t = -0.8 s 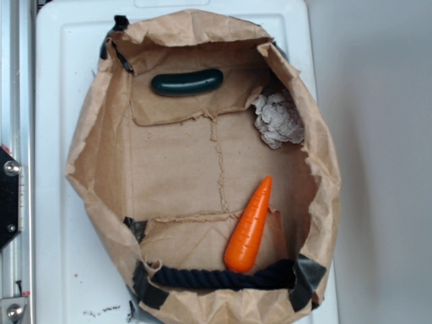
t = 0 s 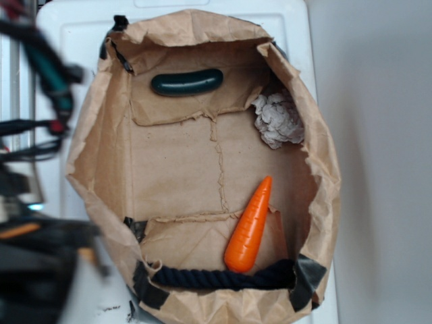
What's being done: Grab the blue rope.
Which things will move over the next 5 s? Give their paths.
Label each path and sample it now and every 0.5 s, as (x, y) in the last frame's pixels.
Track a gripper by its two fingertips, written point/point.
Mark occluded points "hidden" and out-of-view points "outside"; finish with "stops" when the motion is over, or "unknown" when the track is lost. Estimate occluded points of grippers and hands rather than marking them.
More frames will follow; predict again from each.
black robot gripper: outside outside (226, 162)/(217, 262) (209, 187)/(197, 266) (201, 223)/(188, 282) (232, 228)/(236, 287) (229, 235)/(232, 290) (226, 242)/(228, 292) (224, 251)/(226, 291) (223, 262)/(224, 285) (222, 242)/(222, 263)

